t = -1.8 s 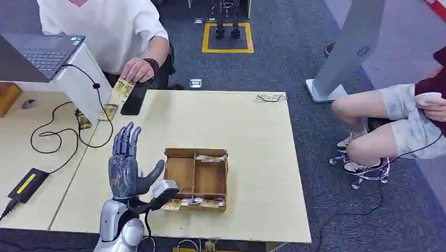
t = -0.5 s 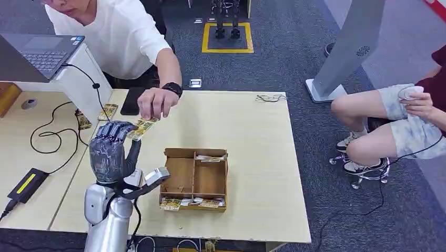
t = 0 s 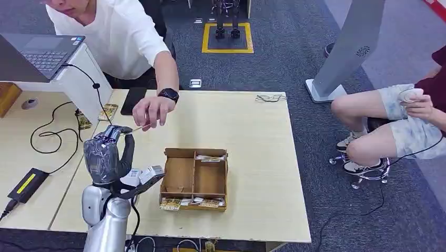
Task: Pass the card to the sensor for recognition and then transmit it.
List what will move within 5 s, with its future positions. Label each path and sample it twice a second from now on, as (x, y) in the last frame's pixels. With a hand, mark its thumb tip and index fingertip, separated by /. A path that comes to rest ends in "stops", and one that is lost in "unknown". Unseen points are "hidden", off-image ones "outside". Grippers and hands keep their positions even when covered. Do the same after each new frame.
yellow printed card: (137, 129) (136, 128) (112, 126) (121, 136) (120, 145) (129, 154) (150, 157) (163, 157) (161, 154) (158, 153) (155, 156)
black smartphone: (134, 101) (134, 101) (133, 102) (133, 102) (134, 102) (134, 102) (135, 102) (135, 102) (126, 89) (100, 53) (91, 34)
white handheld controller: (411, 95) (400, 118) (397, 131) (407, 135) (413, 149) (428, 120) (433, 109) (415, 114) (400, 122) (392, 136) (396, 140)
robot hand: (130, 135)/(130, 129) (129, 133)/(131, 128) (107, 129)/(107, 125) (116, 137)/(117, 133) (115, 145)/(116, 141) (124, 155)/(125, 151) (144, 159)/(145, 155) (154, 161)/(156, 157) (154, 156)/(156, 152) (152, 154)/(154, 149) (149, 157)/(150, 152)
human hand with wristwatch on the right: (139, 124)/(144, 129) (148, 105)/(153, 109) (123, 99)/(132, 104) (122, 100)/(135, 107) (124, 101)/(136, 107) (125, 101)/(137, 107) (125, 101)/(137, 107) (125, 100)/(137, 106) (118, 82)/(134, 93) (100, 38)/(106, 51) (100, 23)/(100, 31)
human hand on the left: outside outside outside outside outside outside outside outside outside (98, 36)/(107, 51) (86, 35)/(106, 41)
operator's human hand: (411, 97)/(402, 104) (400, 119)/(394, 127) (396, 133)/(392, 140) (406, 137)/(403, 143) (411, 152)/(413, 157) (428, 121)/(427, 128) (433, 110)/(430, 117) (415, 114)/(410, 122) (399, 122)/(396, 128) (395, 135)/(391, 142) (399, 140)/(395, 147)

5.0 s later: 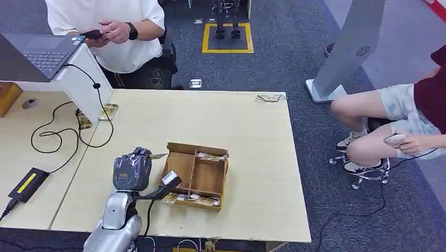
yellow printed card: (155, 156) (153, 165) (144, 153) (134, 144) (124, 153) (129, 158) (131, 161) (132, 160) (134, 157) stops
yellow printed card: (168, 198) (169, 204) (170, 214) (170, 221) stops
gray card reader: (126, 187) hidden hidden (126, 187) (126, 187) (126, 187) (127, 187) (130, 183) (136, 175) (141, 168) (141, 168)
black smartphone: (91, 34) (93, 35) (97, 39) (102, 47) (115, 68) (117, 68) (121, 70) (123, 72) stops
white handheld controller: (396, 140) (424, 122) (410, 133) (397, 144) (390, 152) (388, 151) (390, 148) (397, 143) (397, 142) (392, 144) (384, 143)
robot hand: (149, 157)/(150, 152) (147, 166)/(148, 161) (136, 155)/(138, 150) (125, 147)/(126, 143) (118, 155)/(118, 150) (124, 161)/(125, 156) (127, 163)/(129, 158) (128, 162)/(129, 157) (128, 159)/(129, 154) (127, 157)/(129, 152) (130, 160)/(131, 155)
human hand with wristwatch on the right: (100, 23)/(100, 31) (100, 24)/(100, 33) (106, 35)/(108, 46) (115, 57)/(119, 69) (134, 109)/(139, 121) (139, 139)/(141, 147) (137, 163)/(143, 170) (140, 168)/(147, 176) (147, 157)/(151, 164) (154, 142)/(157, 149) (164, 132)/(167, 140)
human hand on the left: (86, 35)/(106, 41) (87, 36)/(107, 42) (93, 36)/(109, 45) (100, 40)/(112, 52) (114, 61)/(121, 72) (115, 62)/(126, 72) (119, 65)/(128, 75) stops
operator's human hand: (399, 140)/(395, 147) (426, 123)/(420, 131) (413, 133)/(410, 141) (400, 144)/(399, 152) (391, 153)/(394, 160) (390, 151)/(393, 158) (393, 147)/(392, 154) (400, 142)/(398, 150) (400, 141)/(399, 148) (395, 142)/(392, 150) (387, 141)/(386, 149)

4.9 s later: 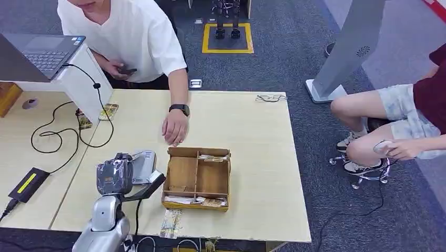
yellow printed card: (135, 157) (137, 148) (139, 139) (142, 127) (144, 101) (168, 104) (146, 113) (125, 114) stops
black smartphone: (125, 70) (122, 67) (119, 63) (116, 60) (115, 60) (114, 60) (113, 61) (112, 65) (111, 70) hidden hidden
white handheld controller: (384, 147) (386, 126) (387, 106) (385, 87) (368, 77) (374, 72) (397, 78) (430, 85) (445, 92) hidden hidden
robot hand: (130, 162)/(131, 157) (131, 152)/(133, 147) (133, 143)/(134, 138) (134, 130)/(136, 125) (137, 103)/(139, 98) (161, 107)/(161, 100) (169, 118)/(161, 82) (168, 129)/(153, 93) (164, 147)/(140, 112) (163, 163)/(136, 129) (167, 174)/(144, 141)
human hand with wristwatch on the right: (164, 134)/(167, 141) (165, 127)/(164, 135) (166, 120)/(161, 130) (164, 112)/(155, 122) (152, 98)/(143, 105) (170, 102)/(164, 109) (158, 111)/(159, 118) (143, 143)/(146, 154) (136, 196)/(142, 210) (124, 211)/(131, 223) (114, 207)/(118, 218)
human hand on the left: (122, 65)/(130, 75) (119, 61)/(128, 71) (115, 57)/(126, 67) (113, 54)/(124, 64) (111, 54)/(123, 63) (111, 54)/(123, 64) (111, 55)/(122, 65) (108, 60)/(118, 69) (105, 65)/(114, 74) outside outside
operator's human hand: (387, 145)/(386, 153) (387, 125)/(385, 134) (388, 105)/(383, 114) (385, 87)/(379, 96) (369, 76)/(364, 85) (374, 72)/(369, 81) (395, 77)/(389, 86) (429, 85)/(422, 94) (445, 93)/(440, 100) outside outside

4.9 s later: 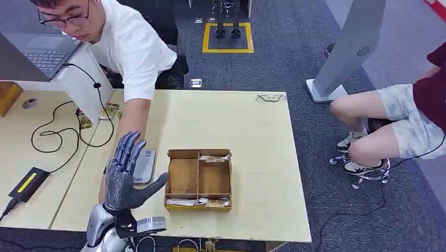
yellow printed card: hidden hidden (183, 176) (179, 201) (178, 204) (178, 204) (178, 204) (178, 204) (178, 204) hidden hidden
black smartphone: hidden hidden hidden (120, 80) (121, 77) (112, 61) (96, 38) (84, 26) stops
white handheld controller: hidden hidden hidden hidden hidden hidden hidden hidden hidden (435, 86) (427, 90)
robot hand: (167, 174)/(144, 141) (167, 174)/(145, 141) (167, 175)/(145, 141) (167, 178)/(147, 143) (167, 178)/(147, 144) (166, 184)/(145, 151) (166, 193)/(144, 162) (170, 205)/(152, 175) (192, 216)/(189, 188) (208, 223)/(215, 196) (209, 214)/(224, 188)
human hand with wristwatch on the right: (105, 212)/(109, 224) (150, 185)/(154, 194) (188, 167)/(191, 173) (180, 199)/(183, 205) (166, 150)/(171, 156) outside outside outside outside (88, 9)/(81, 13) (87, 19)/(78, 26)
human hand on the left: outside outside (109, 72)/(112, 79) (111, 73)/(115, 81) (113, 71)/(120, 81) (107, 56)/(116, 67) (96, 32)/(107, 46) (87, 19)/(100, 33) (89, 22)/(100, 34) (90, 22)/(99, 35) (86, 22)/(98, 37)

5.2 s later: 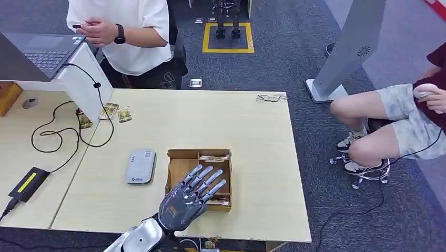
black smartphone: (87, 26) (88, 26) (90, 28) (91, 29) (90, 29) (89, 29) (90, 30) (91, 31) (93, 34) (97, 39) (100, 43)
white handheld controller: (425, 91) (425, 94) (424, 97) (427, 98) (431, 99) (436, 100) (437, 102) (431, 110) (431, 111) (434, 106) (438, 101)
robot hand: (206, 207)/(225, 181) (208, 199)/(220, 171) (208, 200)/(223, 173) (203, 206)/(222, 181) (200, 210)/(218, 184) (197, 214)/(214, 187) (195, 215)/(214, 189) (191, 212)/(210, 186) (185, 208)/(202, 179) (183, 204)/(197, 174) (181, 200)/(193, 169)
human hand with wristwatch on the right: (86, 20)/(79, 26) (88, 20)/(82, 26) (91, 21)/(84, 26) (93, 22)/(86, 29) (95, 22)/(87, 31) (98, 23)/(88, 33) (98, 24)/(87, 33) (99, 25)/(89, 35) (113, 44)/(105, 52) (141, 89)/(141, 95) (170, 134)/(177, 137)
human hand on the left: (86, 23)/(98, 38) (86, 23)/(98, 37) (88, 24)/(101, 37) (88, 24)/(101, 38) (90, 24)/(101, 37) (92, 24)/(100, 36) (92, 25)/(101, 37) (94, 25)/(101, 38) (95, 27)/(103, 40) (96, 31)/(105, 44) (97, 35)/(107, 47)
operator's human hand: (425, 90)/(419, 100) (426, 93)/(419, 103) (425, 95)/(417, 105) (428, 97)/(421, 106) (432, 98)/(425, 107) (436, 99)/(429, 108) (437, 102)/(431, 110) (432, 110)/(426, 118) (431, 111)/(425, 120) (434, 106)/(428, 115) (437, 101)/(430, 110)

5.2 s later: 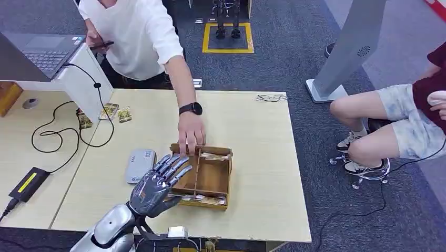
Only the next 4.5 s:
yellow printed card: (180, 197) (180, 196) (180, 195) (180, 195) (179, 195) (179, 193) (184, 189) (188, 185) (183, 158) (179, 130)
white handheld controller: (439, 99) (437, 101) (436, 101) (437, 100) (440, 100) (439, 98) (439, 91) (438, 84) (426, 68) (406, 53)
robot hand: (180, 198)/(191, 167) (181, 197)/(193, 167) (180, 198)/(194, 168) (180, 200)/(193, 174) (181, 198)/(188, 185) (180, 197)/(185, 191) (182, 193)/(186, 188) (184, 189)/(188, 184) (178, 162)/(182, 156) (175, 132)/(178, 127)
human hand with wristwatch on the right: (182, 152)/(192, 154) (174, 138)/(182, 141) (170, 130)/(176, 133) (173, 131)/(178, 134) (174, 132)/(179, 133) (173, 128)/(177, 132) (170, 118)/(171, 129) (167, 109)/(165, 127) (171, 106)/(165, 129) (183, 106)/(173, 134)
operator's human hand: (438, 99)/(431, 108) (437, 100)/(431, 110) (436, 100)/(429, 110) (437, 99)/(430, 107) (439, 98)/(432, 106) (439, 97)/(431, 104) (437, 90)/(429, 98) (436, 84)/(427, 92) (423, 69)/(414, 77) (402, 54)/(395, 63)

